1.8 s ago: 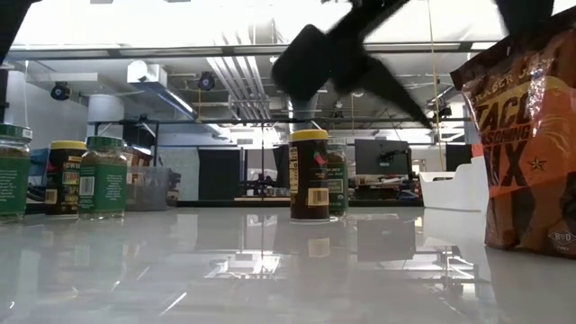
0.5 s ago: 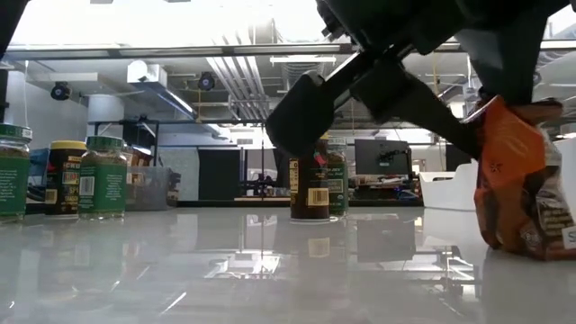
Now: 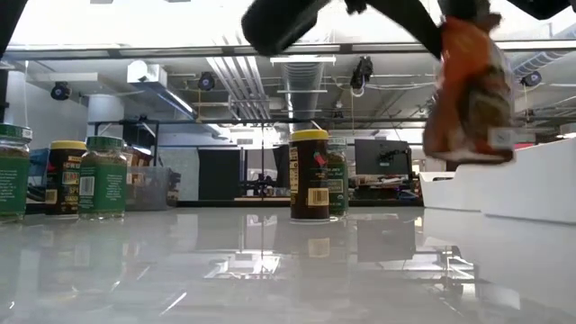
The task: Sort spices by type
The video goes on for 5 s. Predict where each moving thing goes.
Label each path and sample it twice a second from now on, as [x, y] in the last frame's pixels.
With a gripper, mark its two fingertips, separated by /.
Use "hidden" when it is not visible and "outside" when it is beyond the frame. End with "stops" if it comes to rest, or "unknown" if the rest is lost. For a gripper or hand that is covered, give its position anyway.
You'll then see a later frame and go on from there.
orange taco seasoning packet: [470, 92] [287, 7] [226, 41] [165, 75] [157, 119] [153, 148] [150, 171] [154, 174] [151, 176] [151, 177] [151, 181]
robot's left gripper: [457, 63]/[458, 63] outside outside [137, 64]/[137, 64] [161, 115]/[161, 115] [160, 143]/[160, 143] [156, 164]/[156, 164] [161, 165]/[161, 165] [155, 169]/[155, 169] [154, 168]/[158, 167] [150, 170]/[162, 165]
robot's right gripper: outside outside outside outside/[471, 16] [384, 15]/[376, 42] [347, 57]/[346, 72] [344, 64]/[344, 78] stops

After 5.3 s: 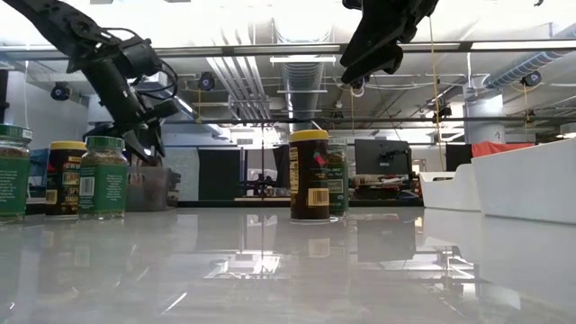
orange taco seasoning packet: [151, 181] [151, 181] [151, 181] [153, 181] [154, 181] [155, 181] [156, 181] [157, 182] [162, 183] stops
robot's left gripper: [152, 161]/[164, 156] [150, 148]/[162, 144] [151, 163]/[164, 159] [151, 166]/[162, 164] [156, 171]/[157, 171] [162, 155]/[162, 155] [159, 156]/[164, 155] [155, 165]/[167, 161] [163, 167]/[173, 164] [166, 170]/[166, 170] [166, 155]/[166, 155]

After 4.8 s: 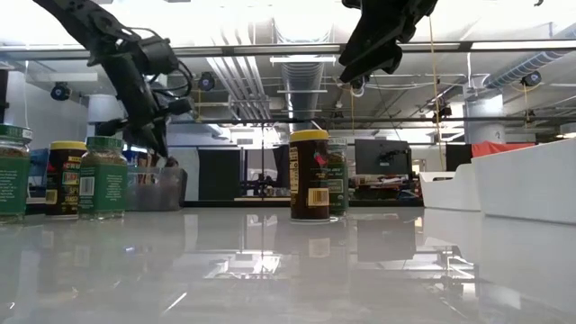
orange taco seasoning packet: [167, 183] [167, 183] [168, 183] [169, 183] [173, 179] [177, 171] [179, 172] [177, 180] stops
robot's left gripper: [167, 155]/[167, 155] [164, 161]/[168, 160] [163, 160]/[177, 155] [167, 174]/[178, 171] [173, 172]/[173, 172] [179, 157]/[179, 157] [179, 159]/[180, 159] [176, 162]/[190, 156] [169, 165]/[182, 161] [171, 179]/[186, 175] [178, 175]/[190, 171]

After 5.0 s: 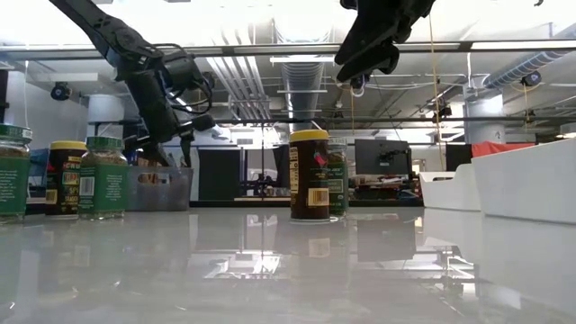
robot's left gripper: [178, 175]/[190, 171] [180, 172]/[192, 167] [179, 170]/[185, 168] [185, 166]/[185, 166] [188, 152]/[188, 152] [176, 153]/[176, 152] [180, 152]/[180, 152] [181, 152]/[181, 152] [182, 147]/[182, 147] [193, 130]/[193, 130] [221, 54]/[221, 54]
robot's right gripper: [338, 62]/[340, 77] [337, 64]/[339, 78] [336, 63]/[338, 78] [336, 63]/[338, 77] [336, 63]/[338, 77] [337, 64]/[339, 78] [337, 64]/[339, 78] [339, 65]/[341, 79] [337, 66]/[340, 80] [337, 65]/[339, 80] [331, 53]/[331, 64]

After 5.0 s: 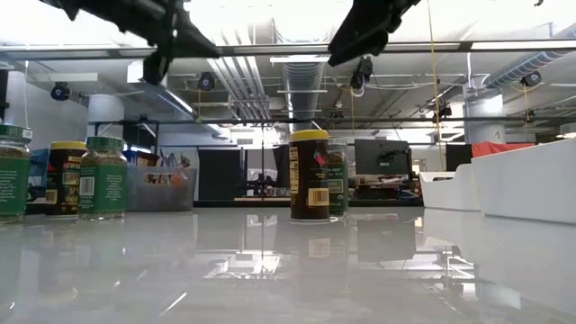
green-label glass herb jar: [332, 179] [332, 179] [332, 179] [332, 179] [332, 179] [332, 179] [332, 179] [332, 179] [336, 174] [371, 130] [443, 81]
robot's left gripper: [221, 54]/[221, 54] [211, 9]/[211, 9] [217, 39]/[217, 39] [219, 43]/[219, 43] [219, 40]/[219, 40] [218, 41]/[218, 41] [219, 43]/[219, 43] [221, 47]/[221, 47] [219, 48]/[219, 48] [210, 30]/[210, 30] [223, 26]/[223, 26]
robot's right gripper: [331, 53]/[331, 64] [342, 78]/[338, 90] [346, 134]/[344, 139] [333, 134]/[335, 141] [325, 140]/[330, 148] [325, 137]/[331, 146] [327, 133]/[331, 142] [322, 148]/[327, 155] [323, 156]/[330, 162] [352, 110]/[355, 117] [444, 31]/[443, 45]

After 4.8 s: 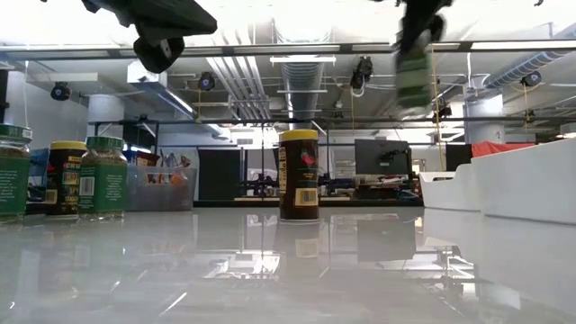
green-label glass herb jar: [413, 76] [487, 88] [561, 101] [565, 126] [569, 152] [571, 162] stops
robot's left gripper: [214, 26]/[214, 26] [231, 2]/[231, 2] outside outside outside outside outside outside outside outside outside
robot's right gripper: [402, 52]/[403, 65] [493, 29]/[485, 44] outside/[555, 84] outside/[557, 117] outside/[565, 137] outside/[565, 140] outside/[555, 129] [512, 29]/[483, 58] [387, 52]/[386, 82] [315, 78]/[324, 95] [311, 122]/[324, 130]

